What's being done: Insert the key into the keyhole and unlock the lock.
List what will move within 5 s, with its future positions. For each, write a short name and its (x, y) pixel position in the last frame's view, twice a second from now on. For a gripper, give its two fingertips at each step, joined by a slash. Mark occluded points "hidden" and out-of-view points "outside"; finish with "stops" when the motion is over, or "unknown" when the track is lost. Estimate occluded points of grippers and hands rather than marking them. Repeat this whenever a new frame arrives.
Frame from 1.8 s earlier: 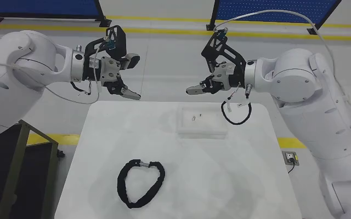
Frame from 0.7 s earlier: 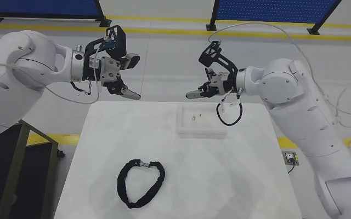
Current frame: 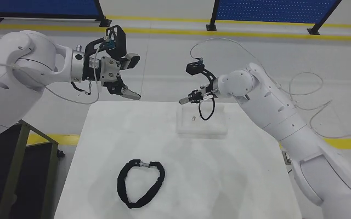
robot's right gripper: (179, 103)/(200, 94) (181, 116)/(205, 110) (178, 115)/(202, 118) (178, 115)/(202, 118) (179, 113)/(205, 114) (187, 119)/(203, 119) (189, 119)/(197, 119) (189, 120)/(194, 120) (189, 118)/(196, 119) (194, 117)/(194, 117) (198, 115)/(198, 115)

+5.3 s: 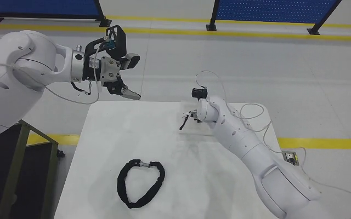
small silver key: hidden hidden hidden hidden hidden (190, 114) (196, 119) (203, 124) (207, 126) stops
robot's left gripper: (138, 59)/(141, 99) (138, 59)/(141, 99) (138, 59)/(141, 99) (138, 59)/(141, 99) (138, 59)/(141, 99) (138, 59)/(141, 99) (138, 59)/(141, 99) (138, 59)/(141, 99) (138, 59)/(141, 99) (135, 79)/(140, 112) (140, 112)/(143, 142)
robot's right gripper: (195, 117)/(196, 117) (198, 115)/(199, 115) (202, 116)/(202, 116) (196, 116)/(197, 116) (195, 114)/(195, 114) (188, 115)/(188, 115) (190, 122)/(190, 121) (202, 128)/(202, 128) (205, 129)/(206, 129) stops

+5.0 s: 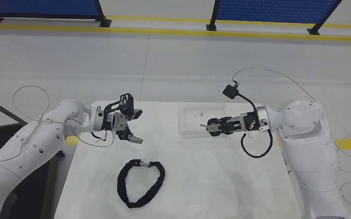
black chain lock: (141, 183) (141, 183) (141, 183) (141, 183) (141, 183) (141, 183) (141, 183) (144, 181) (149, 171) (161, 148) (160, 157)
small silver key: (207, 126) (207, 126) (207, 126) (207, 126) (207, 126) (207, 126) (207, 126) (207, 126) (196, 138) (191, 137) (191, 137)
robot's left gripper: (140, 112)/(143, 142) (145, 129)/(146, 159) (146, 128)/(147, 158) (141, 145)/(139, 177) (144, 147)/(138, 180) (146, 151)/(141, 178) (146, 161)/(146, 163) (150, 156)/(150, 157) (154, 151)/(154, 151) (161, 141)/(161, 142) (161, 141)/(161, 141)
robot's right gripper: (205, 129)/(206, 129) (205, 129)/(206, 129) (205, 129)/(206, 129) (205, 129)/(206, 129) (205, 129)/(206, 129) (205, 129)/(206, 129) (205, 129)/(206, 129) (205, 129)/(206, 129) (196, 141)/(196, 141) (191, 141)/(191, 141) (191, 141)/(191, 141)

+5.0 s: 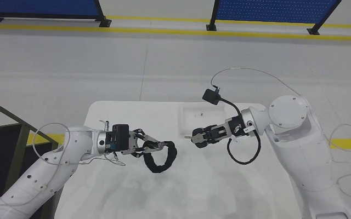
black chain lock: (160, 157) (163, 157) (170, 160) (171, 159) (174, 159) stops
small silver key: (191, 137) (182, 152) (182, 157) (187, 161) (186, 156) (186, 155) (185, 153) (182, 152) stops
robot's left gripper: (161, 141)/(161, 141) (167, 144)/(167, 144) (173, 143)/(173, 144) (175, 147)/(175, 147) (181, 146)/(181, 147) (182, 147)/(182, 147) (182, 146)/(182, 146) (182, 145)/(182, 146) (180, 145)/(180, 145) stops
robot's right gripper: (191, 141)/(191, 141) (183, 156)/(183, 155) (181, 158)/(182, 158) (189, 164)/(189, 164) (189, 160)/(190, 160) (188, 158)/(188, 158) (185, 157)/(186, 157) (181, 157)/(182, 156) stops

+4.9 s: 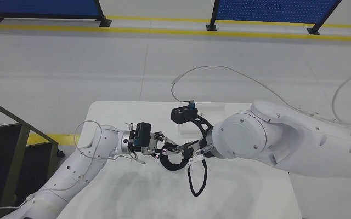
black chain lock: (174, 157) (174, 157) (174, 157) (178, 158) (177, 157) (174, 156) (171, 154) (169, 152) (168, 147) stops
small silver key: (182, 151) (182, 151) (181, 151) (180, 151) (179, 147) (179, 144) hidden (176, 136) (176, 129) (176, 125) (176, 125)
robot's left gripper: (179, 144)/(179, 145) (179, 144)/(179, 145) (180, 146)/(180, 146) (182, 147)/(182, 147) (181, 145)/(181, 145) (174, 139)/(174, 139) (173, 138)/(173, 139) (172, 137)/(172, 138) (169, 128)/(169, 128) (173, 127)/(173, 128) (177, 130)/(177, 130)
robot's right gripper: (182, 155)/(183, 155) (182, 156)/(183, 156) (181, 155)/(182, 155) (179, 155)/(179, 155) (165, 155)/(196, 141) (176, 169)/(200, 133) (176, 166)/(189, 125) (178, 165)/(189, 122) (179, 164)/(187, 117) (180, 165)/(181, 119) (177, 163)/(177, 119)

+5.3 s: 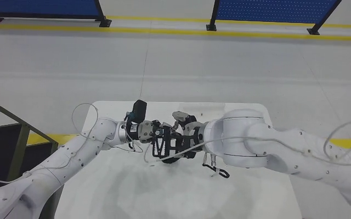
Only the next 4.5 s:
black chain lock: (169, 147) (167, 149) (169, 149) (170, 152) (172, 158) (174, 162) (170, 166) stops
small silver key: (175, 125) (175, 136) (175, 141) hidden hidden (174, 147) (174, 165) (178, 174) (180, 177) (180, 177)
robot's left gripper: (176, 130)/(176, 130) (175, 139)/(175, 140) (178, 145)/(178, 146) (179, 146)/(179, 146) (178, 144)/(177, 144) (170, 144)/(170, 145) (165, 162)/(165, 163) (169, 127)/(167, 158) (162, 71)/(163, 109) (160, 52)/(164, 91)
robot's right gripper: (177, 159)/(178, 115) (189, 158)/(183, 121) (180, 150)/(178, 139) (175, 145)/(175, 145) (173, 147)/(174, 146) (172, 163)/(181, 131) (183, 156)/(195, 119) (186, 141)/(194, 104) (194, 108)/(201, 73) (200, 99)/(207, 64)

